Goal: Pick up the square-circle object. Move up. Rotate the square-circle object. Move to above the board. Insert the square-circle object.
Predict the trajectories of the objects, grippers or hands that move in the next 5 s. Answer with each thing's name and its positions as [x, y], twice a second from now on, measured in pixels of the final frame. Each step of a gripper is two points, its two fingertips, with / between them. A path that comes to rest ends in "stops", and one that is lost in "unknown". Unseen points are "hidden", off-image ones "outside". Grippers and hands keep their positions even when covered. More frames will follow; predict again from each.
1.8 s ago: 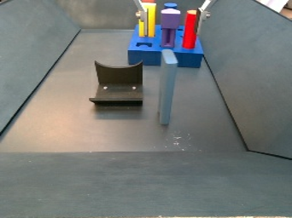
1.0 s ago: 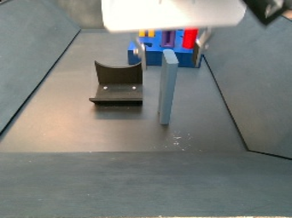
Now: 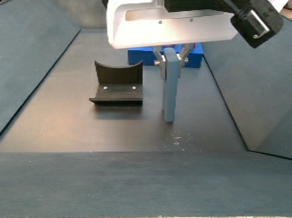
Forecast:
grey-blue square-circle peg: [171, 83] [169, 81] [170, 71] [178, 45] [189, 21] [189, 21] [187, 39] [184, 56] [183, 59] [183, 61] [183, 61]
gripper: [161, 77]/[179, 75] [160, 75]/[178, 73] [158, 67]/[177, 66] [167, 37]/[187, 35] outside [183, 1]/[202, 1] [179, 31]/[196, 31] [169, 53]/[197, 53] [166, 35]/[204, 36] [169, 19]/[209, 22] [170, 18]/[209, 25]

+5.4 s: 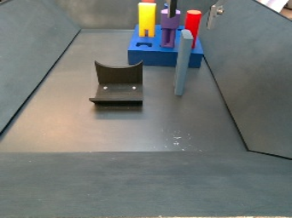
grey-blue square-circle peg: [183, 61] [183, 61] [183, 61] [183, 61] [183, 61] [186, 51] [193, 27] [199, 8] [196, 3] hidden hidden
gripper: [173, 17]/[207, 27] [178, 16]/[202, 29] [183, 16]/[196, 29] [185, 23]/[193, 38] [182, 44]/[188, 61] [186, 39]/[188, 46] [194, 10]/[197, 15] outside outside outside outside

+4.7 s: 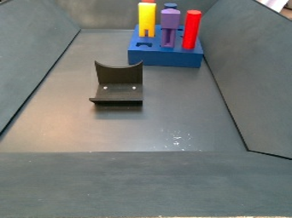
grey-blue square-circle peg: hidden hidden hidden hidden hidden hidden [178, 3] [180, 6] [185, 9] [186, 11] [184, 14]
gripper: outside outside outside outside outside outside outside outside outside outside [179, 7]/[190, 6]

